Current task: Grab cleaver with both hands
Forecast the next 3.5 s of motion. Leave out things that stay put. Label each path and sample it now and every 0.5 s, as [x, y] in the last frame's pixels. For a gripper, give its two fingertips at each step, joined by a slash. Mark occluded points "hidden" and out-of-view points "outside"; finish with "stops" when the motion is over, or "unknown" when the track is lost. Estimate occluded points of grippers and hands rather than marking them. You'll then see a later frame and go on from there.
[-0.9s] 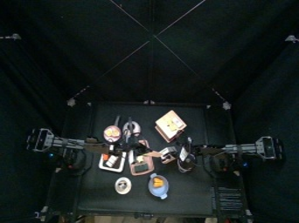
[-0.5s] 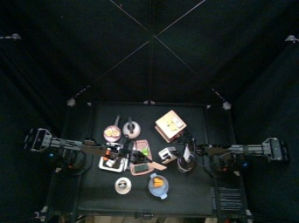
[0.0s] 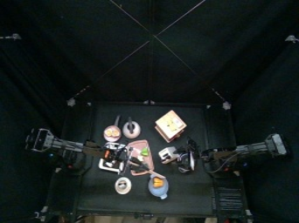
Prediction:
toy cleaver: [154, 173] [153, 163] [152, 165] [155, 166] [156, 169] [156, 171] [157, 176] [157, 176]
left gripper: [148, 171]/[149, 169] [146, 163]/[146, 161] [146, 164]/[146, 162] [149, 165]/[149, 163] [151, 168]/[152, 166] [152, 171]/[153, 169] [152, 175]/[153, 174] [151, 176]/[152, 175]
right gripper: [171, 163]/[174, 152] [162, 163]/[172, 155] [163, 162]/[173, 155] [163, 162]/[172, 156] [170, 176]/[165, 158] [168, 174]/[163, 161] [168, 177]/[163, 161] [167, 177]/[163, 163]

